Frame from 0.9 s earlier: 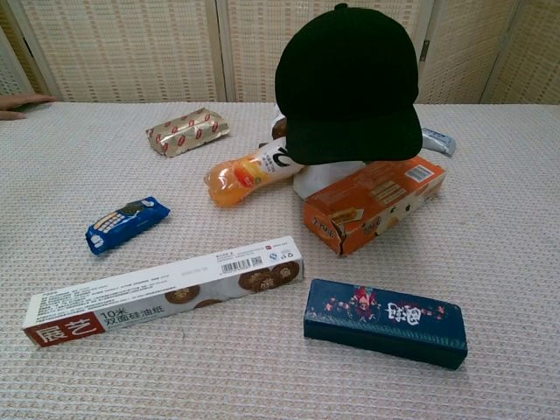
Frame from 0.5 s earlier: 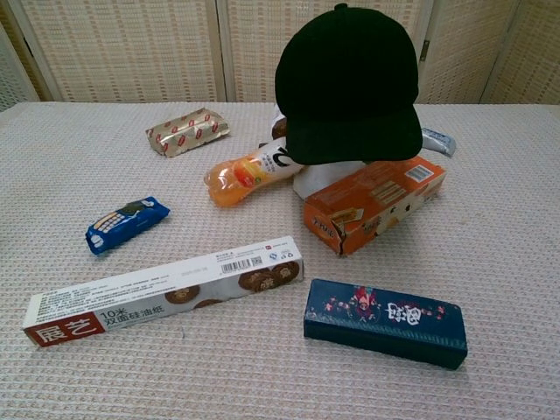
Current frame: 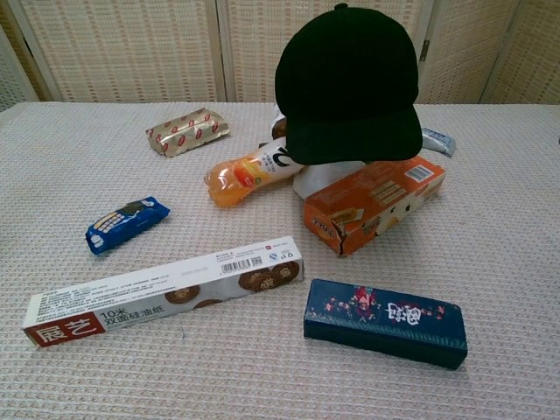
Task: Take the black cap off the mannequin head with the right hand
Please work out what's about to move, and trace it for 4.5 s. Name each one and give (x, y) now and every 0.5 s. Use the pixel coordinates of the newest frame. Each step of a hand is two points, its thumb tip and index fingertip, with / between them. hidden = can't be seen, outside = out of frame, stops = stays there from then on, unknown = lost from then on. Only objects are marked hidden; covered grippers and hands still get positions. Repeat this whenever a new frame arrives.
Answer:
black baseball cap: (348, 87) (348, 87) (345, 80) (345, 51) (348, 33) (361, 31) (411, 28) (472, 60) (483, 122) (473, 144)
right robot hand: outside (428, 188)/(415, 125) (390, 156)/(380, 116) (387, 90)/(385, 63) (401, 40)/(404, 12) (423, 12)/(426, 0) outside outside outside (521, 192)/(500, 106)

